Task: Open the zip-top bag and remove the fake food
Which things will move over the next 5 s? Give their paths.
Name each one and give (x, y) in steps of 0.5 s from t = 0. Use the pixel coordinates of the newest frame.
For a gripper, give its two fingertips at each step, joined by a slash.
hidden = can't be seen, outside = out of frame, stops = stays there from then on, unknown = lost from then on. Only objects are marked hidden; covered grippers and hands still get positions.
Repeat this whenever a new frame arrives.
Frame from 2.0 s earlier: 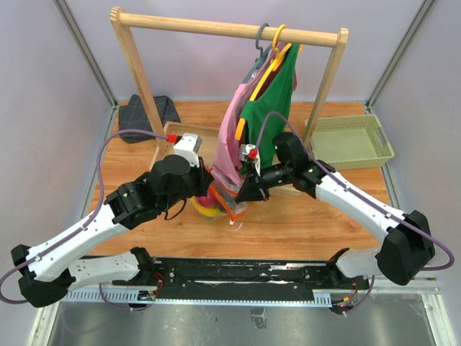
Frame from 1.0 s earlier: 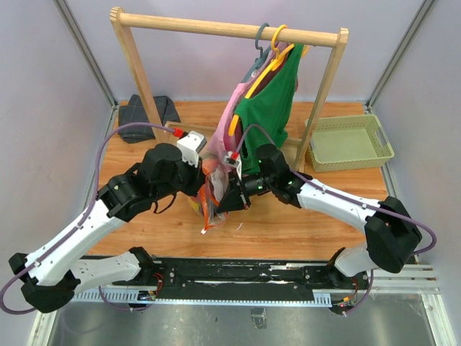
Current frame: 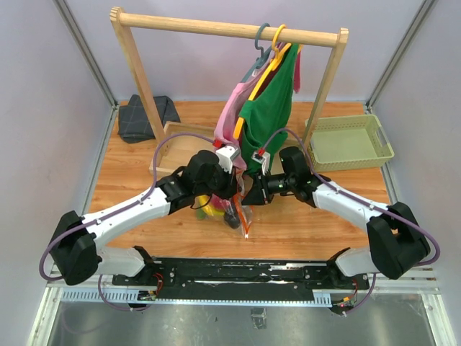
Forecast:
red fake apple: (220, 200) (222, 201) (224, 202) (225, 202) (225, 203) (225, 203) hidden hidden hidden (231, 206) (232, 208)
robot's left gripper: (241, 188)/(241, 188) (244, 190)/(244, 190) (245, 191)/(245, 191) (243, 192)/(243, 192) (245, 196)/(245, 196) (246, 196)/(246, 196) (240, 198)/(245, 201) (234, 200)/(241, 203) (241, 202)/(241, 202) (241, 199)/(241, 199) (246, 202)/(246, 202)
robot's right gripper: (242, 202)/(243, 201) (246, 197)/(248, 194) (248, 193)/(248, 193) (254, 189)/(255, 188) (249, 196)/(252, 187) (246, 196)/(248, 191) (246, 194)/(247, 193) (244, 195)/(244, 194) (244, 194)/(244, 194) (259, 186)/(260, 185) (264, 196)/(266, 181)

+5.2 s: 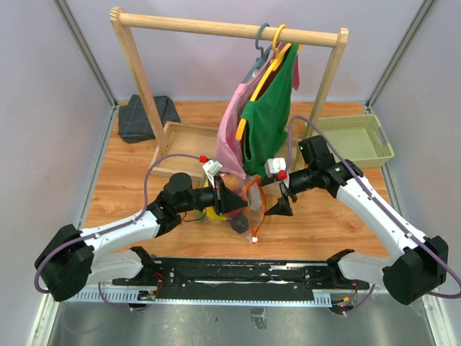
clear zip-top bag with orange zipper: (229, 203) (227, 203) (226, 203) (223, 201) (221, 200) (219, 199) (216, 200) (212, 202) stops
red fake apple: (232, 208) (232, 209) (231, 208) (228, 210) (226, 210) (224, 210) (219, 208) (212, 207) stops
dark purple fake plum: (240, 224) (239, 226) (239, 226) (238, 226) (237, 225) (236, 224) (231, 224) (225, 225) stops
robot's left gripper: (247, 203)/(247, 203) (246, 205)/(246, 205) (246, 206)/(246, 206) (241, 204)/(241, 205) (238, 203)/(238, 203) (237, 204)/(237, 204) (230, 200)/(230, 200) (221, 202)/(221, 202) (205, 195)/(207, 196) (197, 200)/(197, 200) (203, 201)/(203, 201)
robot's right gripper: (264, 213)/(259, 186) (254, 224)/(245, 203) (241, 209)/(239, 192) (233, 212)/(233, 192) (230, 214)/(231, 195) (228, 218)/(230, 196) (219, 215)/(221, 195) (213, 209)/(215, 193) (213, 211)/(214, 194) (212, 213)/(213, 194) (211, 215)/(211, 198)

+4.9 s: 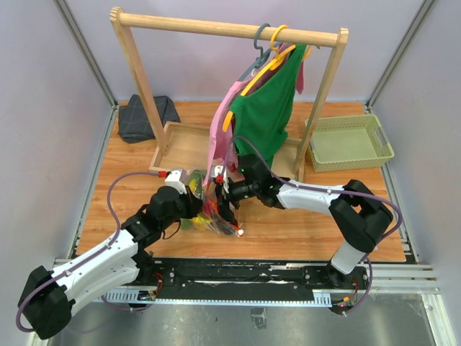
red fake apple: (212, 205) (215, 204) (227, 200) (241, 205) (251, 205) (264, 204) (294, 198) (324, 179) (336, 161) (337, 149) (338, 146)
robot's left gripper: (203, 201)/(203, 201) (198, 197)/(201, 197) (195, 194)/(199, 194) (195, 195)/(199, 195) (195, 194)/(198, 194) (195, 193)/(198, 194) (195, 193)/(198, 193) (194, 192)/(197, 192) (192, 191)/(197, 192) stops
robot's right gripper: (211, 217)/(211, 197) (217, 210)/(217, 192) (228, 208)/(228, 191) (239, 214)/(238, 197) (249, 212)/(247, 195) (261, 211)/(261, 193) (290, 206)/(293, 187) (319, 186)/(326, 169) (330, 164)/(342, 151) (332, 148)/(345, 140) (333, 143)/(346, 139)

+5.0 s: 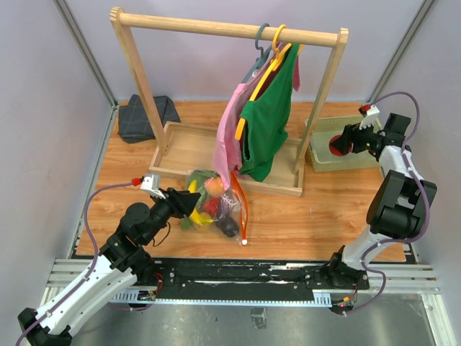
red fake apple: (339, 146) (343, 152) (342, 148) (323, 147) stops
robot's left gripper: (189, 191)/(199, 192) (188, 192)/(202, 193) (196, 194)/(209, 198) (200, 194)/(211, 199) (194, 190)/(210, 192) (187, 187)/(205, 188) (189, 188)/(202, 188) (192, 190)/(200, 190) (194, 193)/(203, 193) (210, 202)/(213, 203) (219, 215)/(221, 216)
robot's right gripper: (332, 143)/(346, 139) (329, 140)/(348, 135) (340, 137)/(361, 131) (322, 166)/(337, 154) (277, 206)/(279, 180) (270, 225)/(263, 197) (265, 228)/(256, 200) (258, 219)/(252, 192) (249, 226)/(243, 201) (242, 222)/(238, 209) (236, 227)/(232, 214)

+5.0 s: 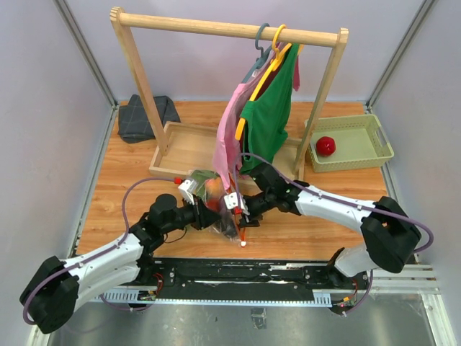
dark purple fake plum: (230, 228) (230, 230) (229, 231) (228, 232) (228, 230) (230, 225) (237, 220) (245, 217) (254, 214) (268, 205) (287, 190)
robot's left gripper: (219, 215)/(221, 216) (220, 218)/(221, 218) (221, 222)/(221, 222) (222, 223)/(223, 223) (222, 221)/(223, 221) (217, 212)/(223, 215) (215, 210)/(222, 213) (209, 200)/(217, 203) (206, 196)/(214, 199) stops
robot's right gripper: (236, 228)/(231, 214) (235, 235)/(229, 219) (234, 241)/(227, 223) (235, 242)/(227, 223) (233, 239)/(228, 224) (236, 231)/(231, 216) (242, 225)/(238, 210) (249, 227)/(243, 213) (258, 223)/(252, 208) (271, 213)/(267, 197) (290, 199)/(288, 183)

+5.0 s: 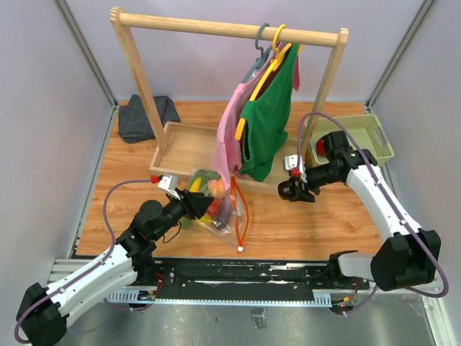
dark purple fake plum: (287, 190) (305, 181) (318, 172) (325, 162) (329, 156) (332, 152) (333, 151) hidden hidden hidden hidden
robot's left gripper: (204, 194)/(213, 196) (203, 193)/(212, 196) (202, 192)/(211, 195) (202, 192)/(211, 195) (202, 192)/(211, 195) (201, 192)/(210, 195) (201, 192)/(210, 195) (200, 192)/(209, 195) (195, 192)/(210, 196) stops
robot's right gripper: (290, 199)/(289, 183) (307, 189)/(309, 174) (318, 180)/(323, 167) (323, 168)/(332, 157) (325, 162)/(336, 155) (327, 158)/(339, 155) (325, 152)/(342, 151) (320, 151)/(343, 150) (312, 159)/(332, 152) (304, 172)/(317, 153) (299, 197)/(302, 169)

